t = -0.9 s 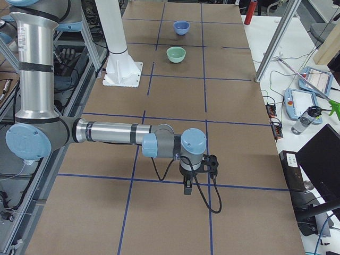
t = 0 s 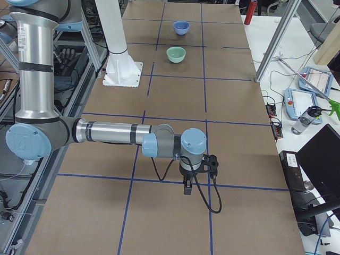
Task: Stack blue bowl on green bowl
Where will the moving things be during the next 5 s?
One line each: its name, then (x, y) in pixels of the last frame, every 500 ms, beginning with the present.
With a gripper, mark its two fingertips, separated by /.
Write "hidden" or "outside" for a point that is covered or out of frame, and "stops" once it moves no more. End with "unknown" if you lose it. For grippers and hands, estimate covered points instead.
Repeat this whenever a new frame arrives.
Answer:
blue bowl: (181, 28) (181, 28) (181, 28) (181, 28) (183, 28) (184, 31) (185, 34) (185, 37) (182, 42) (179, 46) (178, 50)
left gripper: outside (185, 6)/(185, 5) (184, 16)/(184, 14) (184, 24)/(184, 22) (184, 23)/(184, 22) (184, 26)/(184, 25) (184, 28)/(184, 27) (183, 32)/(183, 31) (181, 36)/(181, 35) (178, 41)/(178, 40) (177, 44)/(177, 43)

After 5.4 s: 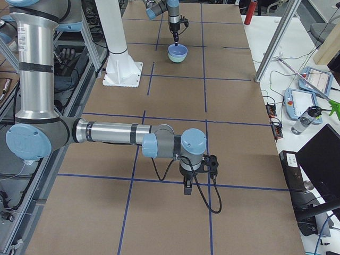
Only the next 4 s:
left gripper: (176, 46)/(176, 45) (180, 38)/(180, 37) (184, 30)/(184, 29) (187, 23)/(187, 22) outside outside outside outside outside

